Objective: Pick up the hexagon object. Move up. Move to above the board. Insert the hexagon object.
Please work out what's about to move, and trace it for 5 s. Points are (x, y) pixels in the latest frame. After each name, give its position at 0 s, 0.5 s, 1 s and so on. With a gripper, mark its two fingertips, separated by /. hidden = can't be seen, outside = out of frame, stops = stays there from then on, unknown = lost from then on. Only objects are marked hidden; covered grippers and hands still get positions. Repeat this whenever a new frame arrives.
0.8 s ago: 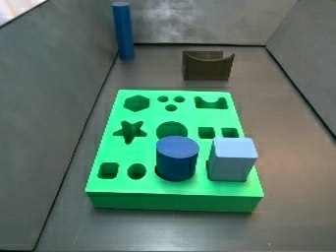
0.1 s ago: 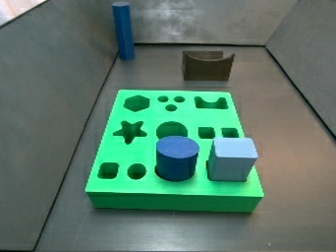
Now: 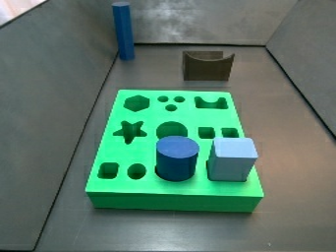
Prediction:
blue hexagonal prism: (123, 31) (123, 31) (125, 31) (127, 31) (128, 31) (129, 26) (129, 18) (130, 10) (133, 8) (136, 10) (142, 14)
gripper: outside outside (143, 13)/(113, 14) (134, 16)/(121, 16) (134, 16)/(121, 16) (136, 11)/(122, 11) outside outside outside outside outside

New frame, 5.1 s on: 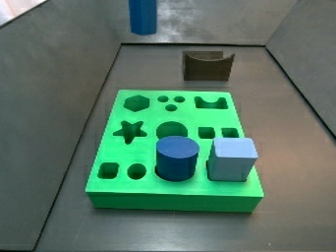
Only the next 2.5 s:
blue hexagonal prism: (143, 15) (158, 21) (153, 26) (138, 38) (133, 58) (118, 75)
green board with shaped holes: (174, 149) (174, 149) (174, 149) (174, 149) (174, 149) (163, 147)
dark blue oval peg: (177, 158) (177, 158) (177, 158) (177, 158) (177, 158) (166, 155)
light blue rectangular block: (232, 159) (232, 159) (232, 159) (232, 159) (232, 159) (220, 154)
gripper: outside outside outside (152, 5)/(125, 4) (146, 36)/(123, 37) (127, 61)/(105, 62)

